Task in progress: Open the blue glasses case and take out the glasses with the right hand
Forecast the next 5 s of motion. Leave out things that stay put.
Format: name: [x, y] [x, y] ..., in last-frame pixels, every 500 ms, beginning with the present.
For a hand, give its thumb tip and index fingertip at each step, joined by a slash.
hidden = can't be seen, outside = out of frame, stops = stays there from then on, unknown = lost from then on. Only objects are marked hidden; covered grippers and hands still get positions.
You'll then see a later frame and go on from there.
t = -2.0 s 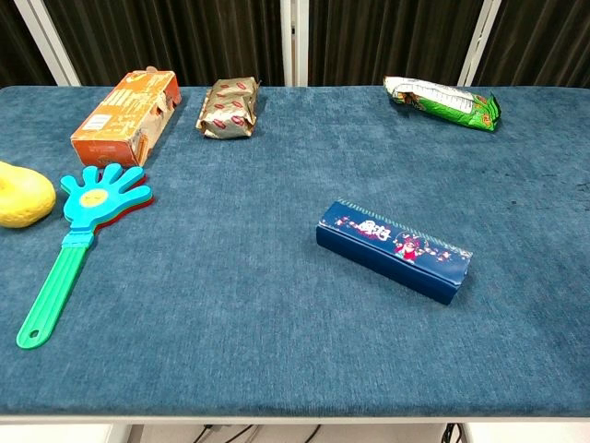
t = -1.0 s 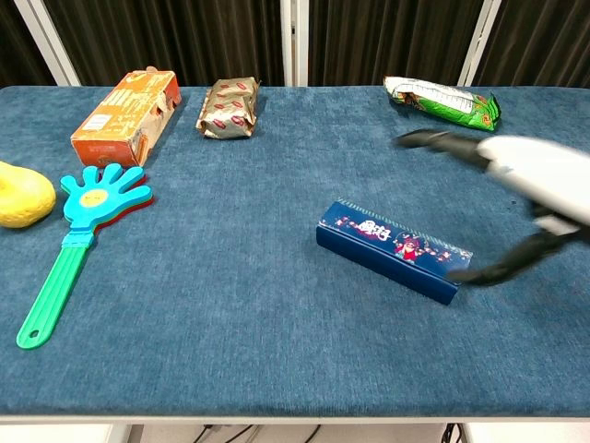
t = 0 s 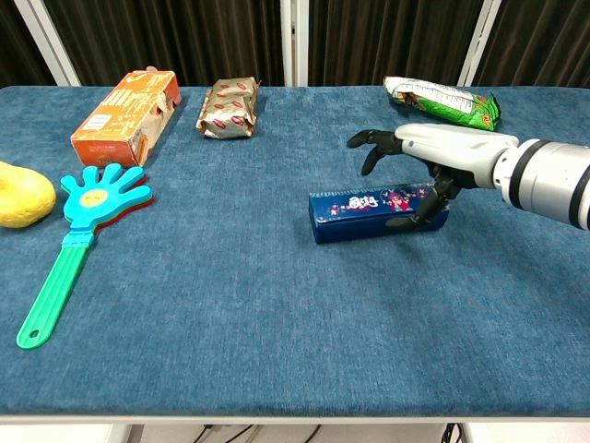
blue glasses case: [379, 212] [379, 212] [379, 211] [381, 200] [368, 187] [365, 180] [363, 180] [363, 180] [363, 166] [395, 153] [405, 152]
right robot hand: [387, 223]/[364, 174] [383, 219]/[365, 187] [383, 212]/[366, 187] [382, 197]/[367, 174] [360, 173]/[344, 150] [367, 133]/[358, 100] [344, 155]/[327, 141] [348, 209]/[327, 201] [340, 184]/[325, 175] [357, 147]/[348, 141] [355, 127]/[348, 135]

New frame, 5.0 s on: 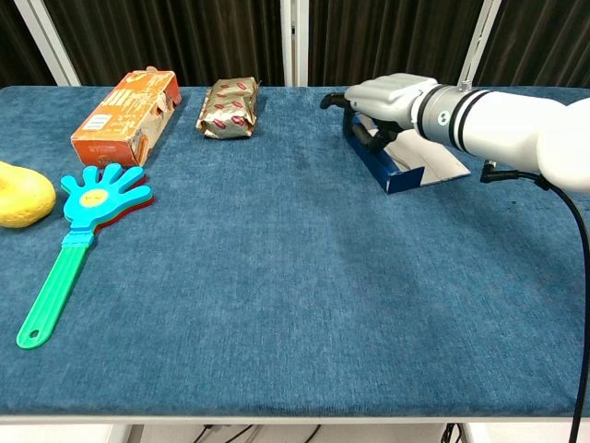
blue glasses case: [405, 152] [441, 160] [440, 161] [418, 179] [371, 190] [371, 189] [371, 189] [372, 190] [370, 186] [370, 176] [369, 174]
wire-rimmed glasses: [388, 155] [422, 160] [420, 162] [394, 171] [354, 172] [354, 172] [354, 172] [355, 172] [352, 167] [363, 169] [376, 184]
right robot hand: [355, 127]/[348, 135] [410, 139]/[398, 130] [423, 155]/[398, 113] [374, 172]/[348, 126] [315, 165]/[296, 126] [352, 158]/[340, 142] [358, 160]/[350, 148] [359, 155]/[352, 150] [356, 150]/[350, 143] [361, 138]/[359, 129] [359, 139]/[354, 115]

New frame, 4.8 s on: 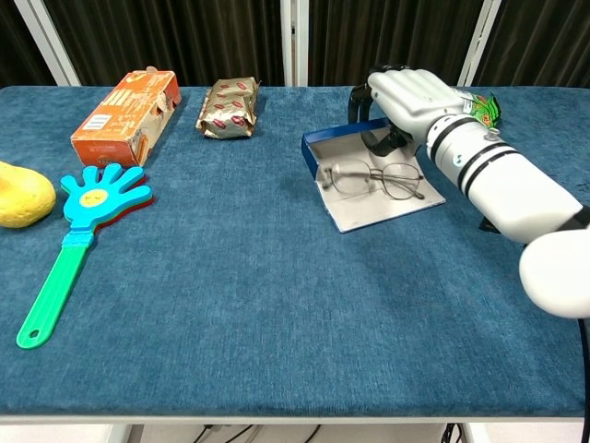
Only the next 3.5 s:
wire-rimmed glasses: [373, 180] [381, 190] [381, 190] [381, 190] [372, 183] [347, 180] [279, 259] [267, 258]
right robot hand: [362, 136]/[361, 125] [354, 144]/[343, 101] [398, 175]/[387, 163] [378, 186]/[365, 172] [369, 178]/[361, 171] [349, 174]/[345, 171] [287, 241]/[268, 234] [449, 160]/[406, 74]

